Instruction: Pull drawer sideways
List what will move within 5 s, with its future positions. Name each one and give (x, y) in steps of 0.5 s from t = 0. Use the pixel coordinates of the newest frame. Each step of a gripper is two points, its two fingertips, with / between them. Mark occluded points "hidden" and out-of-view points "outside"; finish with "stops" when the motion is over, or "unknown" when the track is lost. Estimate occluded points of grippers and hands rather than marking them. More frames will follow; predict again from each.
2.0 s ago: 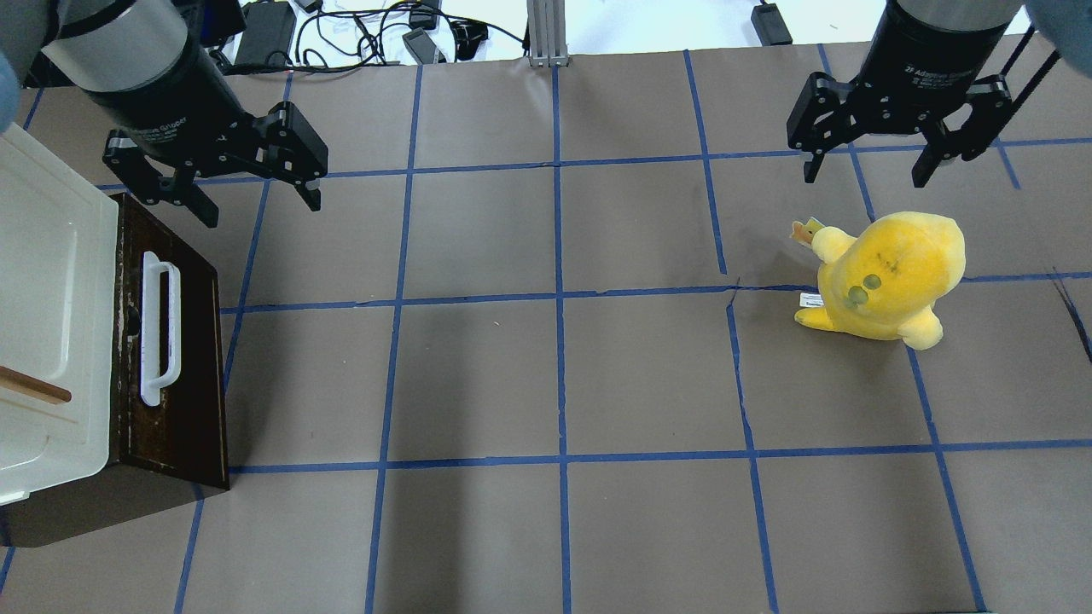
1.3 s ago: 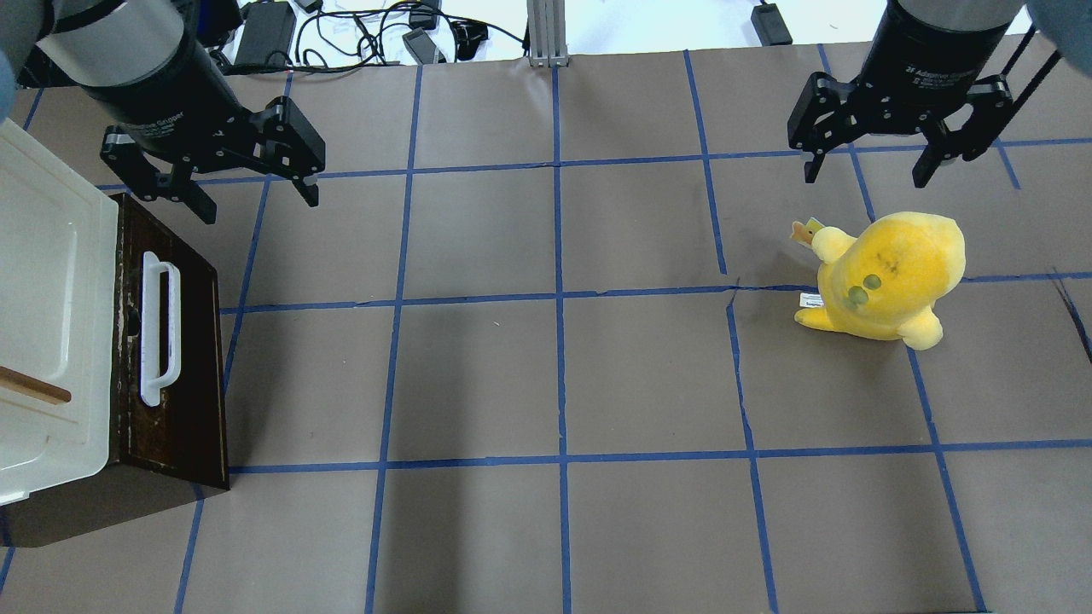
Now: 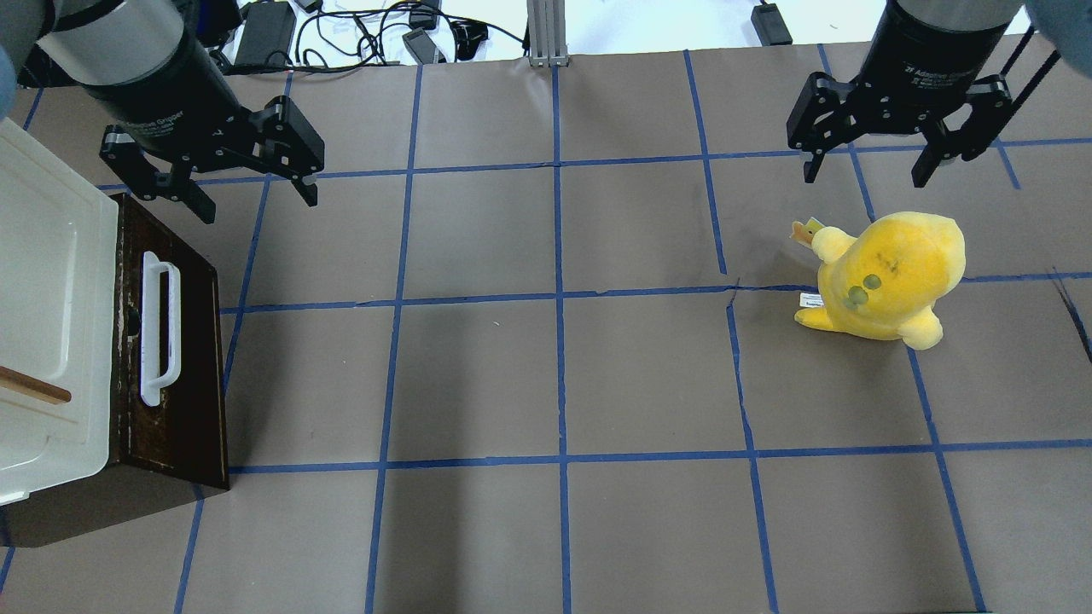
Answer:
robot's left gripper: (219, 217)/(312, 200) (246, 224)/(334, 206) (273, 263)/(351, 257) (256, 287)/(331, 298) (188, 277)/(256, 312) (170, 280)/(230, 322) (174, 284)/(226, 322) (161, 288)/(209, 325) (149, 296)/(191, 328) (157, 306)/(170, 316) (161, 307)/(174, 317)

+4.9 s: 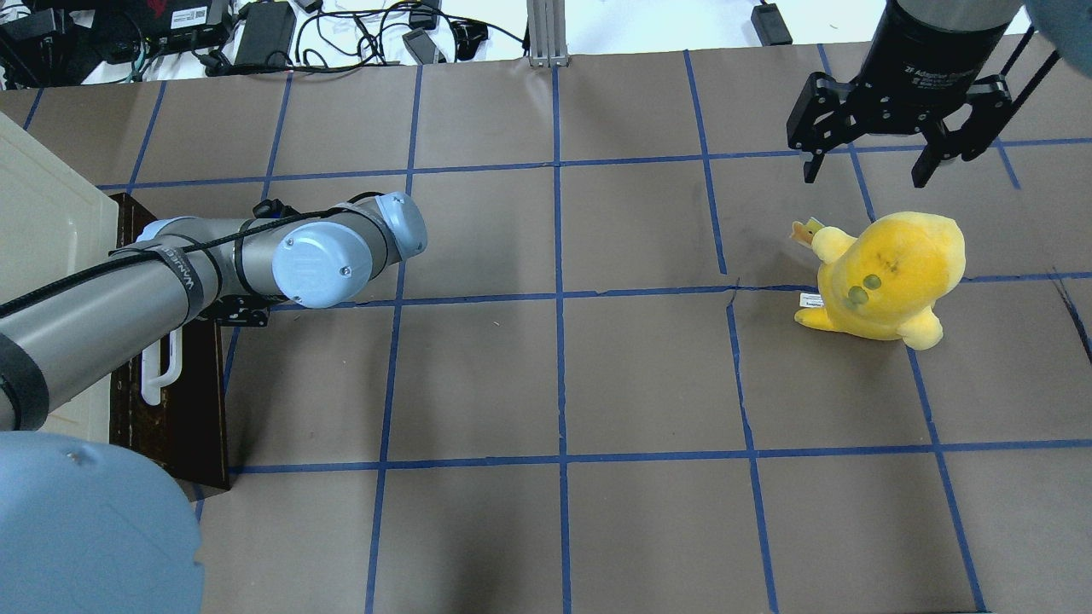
wooden drawer with white handle: (92, 350) (101, 348) (111, 346) (125, 343) (140, 341) (148, 339) (157, 337) (166, 334) (173, 332) (179, 331) (185, 332)
robot's left gripper: (160, 307)/(173, 317) (168, 305)/(181, 314) (183, 300)/(195, 310) (196, 297)/(208, 307) (213, 294)/(225, 304) (222, 292)/(233, 303) (231, 280)/(242, 291) (242, 279)/(253, 290) (253, 278)/(264, 289) (257, 275)/(267, 287) (244, 255)/(281, 293)

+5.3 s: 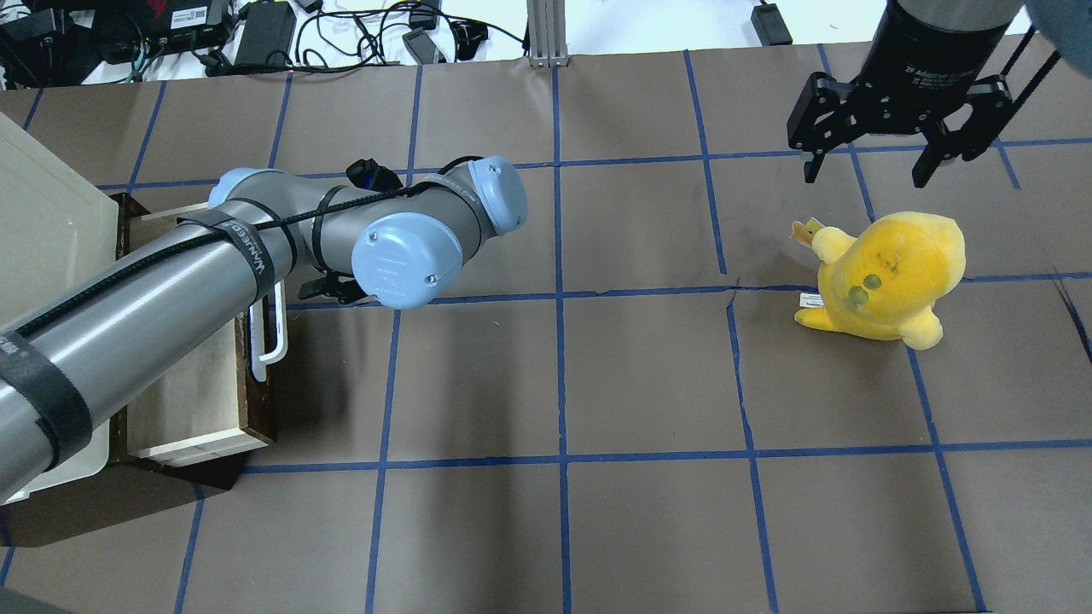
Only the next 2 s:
robot's left gripper: (242, 249)/(298, 291) (257, 248)/(334, 274) (279, 248)/(367, 253) (256, 235)/(348, 230) (227, 225)/(320, 220)

